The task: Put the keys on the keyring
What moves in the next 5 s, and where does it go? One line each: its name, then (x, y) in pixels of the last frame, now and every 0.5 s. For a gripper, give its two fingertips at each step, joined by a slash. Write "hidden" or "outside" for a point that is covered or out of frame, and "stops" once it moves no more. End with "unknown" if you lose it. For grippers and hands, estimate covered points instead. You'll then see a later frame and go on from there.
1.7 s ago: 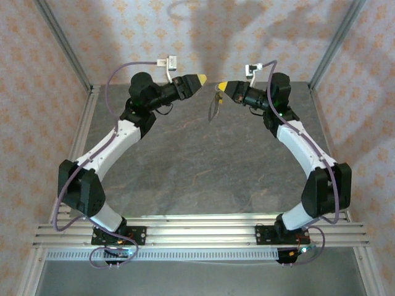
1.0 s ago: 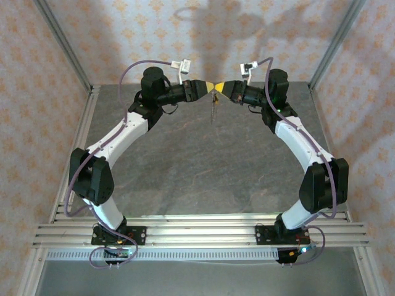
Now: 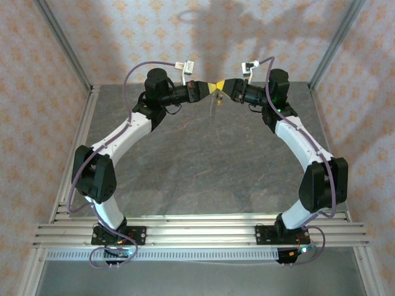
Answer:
metal keyring holder plate: (213, 107) (216, 106) (220, 107) (221, 109) (218, 108) (215, 105) (212, 105) (212, 110) (209, 114) (205, 112) (213, 112)
robot's left gripper: (215, 87)/(215, 87) (216, 89)/(216, 89) (219, 88)/(219, 88) (220, 89)/(220, 89) (221, 89)/(221, 89) (221, 89)/(221, 89) (221, 89)/(221, 89) (219, 92)/(219, 92) (220, 96)/(220, 96) (219, 94)/(219, 94) (222, 93)/(222, 93)
robot's right gripper: (217, 85)/(218, 86) (234, 91)/(236, 93) (224, 103)/(228, 105) (224, 104)/(229, 106) (225, 99)/(226, 100) (223, 102)/(223, 102) (221, 103)/(221, 103) (221, 105)/(221, 105) (219, 106)/(219, 106) (215, 105)/(215, 105) (219, 110)/(222, 110)

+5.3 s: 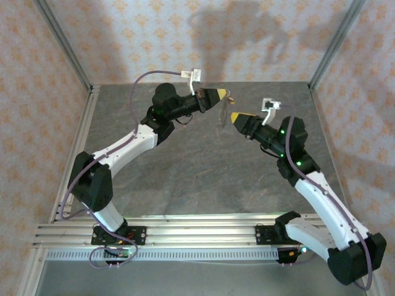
metal keyring holder plate: (224, 111) (233, 109) (230, 109) (229, 110) (226, 110) (221, 110) (221, 110) (224, 112) (223, 114) (217, 122) (209, 122)
key with yellow tag: (231, 100) (231, 99) (231, 100) (230, 100) (230, 101) (228, 101) (228, 102) (229, 103) (227, 107) (222, 115) (218, 113)
robot's left gripper: (224, 91)/(224, 91) (225, 89)/(225, 89) (225, 89)/(225, 89) (225, 89)/(225, 89) (225, 89)/(225, 89) (225, 89)/(225, 89) (225, 89)/(225, 89) (225, 90)/(225, 90) (224, 91)/(225, 91) (205, 83)/(209, 82) (204, 84)/(208, 84)
robot's right gripper: (233, 114)/(237, 114) (241, 102)/(245, 104) (235, 89)/(237, 91) (232, 87)/(233, 88) (230, 87)/(231, 88) (229, 87)/(229, 88) (229, 88)/(229, 88) (228, 92)/(228, 92) (229, 93)/(229, 93) (224, 104)/(224, 104) (217, 102)/(217, 102)

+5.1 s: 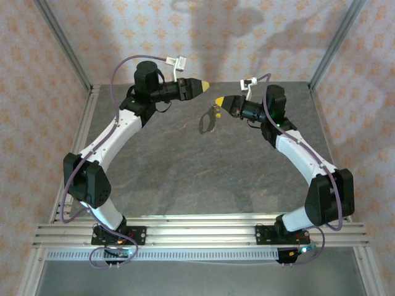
metal keyring holder plate: (208, 121) (208, 123) (210, 121) (212, 119) (214, 118) (215, 115) (216, 109) (218, 104) (219, 104) (212, 103) (213, 100)
key with yellow tag: (217, 112) (217, 114) (217, 112) (217, 110) (218, 109) (219, 105) (220, 98) (222, 92) stops
robot's left gripper: (204, 85)/(208, 85) (206, 90)/(209, 91) (209, 92)/(211, 92) (210, 93)/(212, 93) (215, 97)/(216, 98) (216, 97)/(216, 97) (216, 90)/(216, 90) (216, 82)/(216, 82) stops
robot's right gripper: (217, 102)/(217, 102) (216, 103)/(216, 103) (217, 100)/(217, 100) (217, 98)/(217, 98) (218, 97)/(218, 97) (219, 96)/(220, 96) (243, 91)/(245, 94) (232, 99)/(235, 101) (224, 96)/(228, 97) (222, 96)/(222, 96) (221, 97)/(221, 97)

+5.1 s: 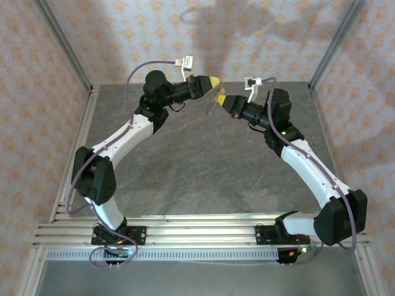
metal keyring holder plate: (214, 100) (209, 96) (211, 99) (208, 95) (205, 94) (204, 93) (205, 94) (211, 95) (218, 96) (216, 94) (213, 92)
key with yellow tag: (220, 93) (216, 91) (218, 93) (213, 91) (212, 91) (210, 90) (212, 89) (219, 88) stops
robot's left gripper: (218, 80)/(218, 80) (217, 80)/(217, 80) (217, 82)/(217, 82) (215, 81)/(215, 81) (215, 81)/(215, 81) (213, 77)/(213, 77) (215, 78)/(215, 78) (216, 74)/(216, 74) stops
robot's right gripper: (219, 98)/(219, 98) (213, 100)/(213, 100) (218, 97)/(218, 97) (208, 98)/(208, 98) (207, 99)/(207, 99) (203, 95)/(203, 95) (206, 98)/(206, 98) (213, 98)/(216, 99) (230, 96)/(234, 96) (226, 82)/(228, 84) (224, 79)/(225, 80)

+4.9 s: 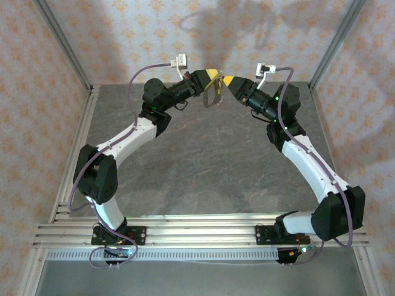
robot's left gripper: (216, 72)/(216, 71) (216, 72)/(216, 71) (215, 70)/(215, 70) (215, 70)/(215, 70) (214, 69)/(214, 68) (217, 71)/(217, 71) (217, 71)/(217, 71) (217, 70)/(217, 70) (218, 70)/(218, 70) (218, 70)/(218, 70) (206, 58)/(208, 57)
robot's right gripper: (225, 79)/(226, 80) (222, 80)/(223, 81) (219, 79)/(219, 79) (217, 80)/(217, 80) (213, 80)/(213, 80) (214, 87)/(214, 87) (232, 89)/(233, 90) (234, 73)/(236, 76) (223, 73)/(225, 76) (223, 74)/(223, 74) (229, 64)/(229, 64)

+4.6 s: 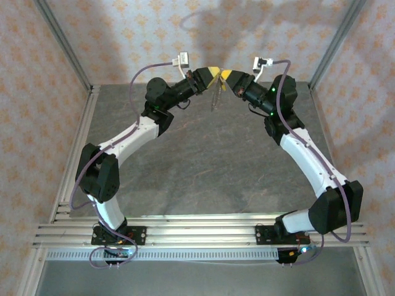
robot's left gripper: (218, 69)/(218, 69) (204, 55)/(207, 54) (213, 67)/(215, 68) (214, 67)/(216, 67) (211, 65)/(213, 66) (216, 68)/(218, 70) (217, 72)/(218, 72) (219, 73)/(219, 74) (220, 76)/(220, 76) (219, 79)/(219, 79) (222, 77)/(222, 77)
robot's right gripper: (223, 73)/(223, 73) (227, 64)/(227, 64) (222, 73)/(222, 73) (221, 74)/(221, 74) (223, 75)/(223, 75) (223, 75)/(223, 75) (223, 75)/(223, 75) stops

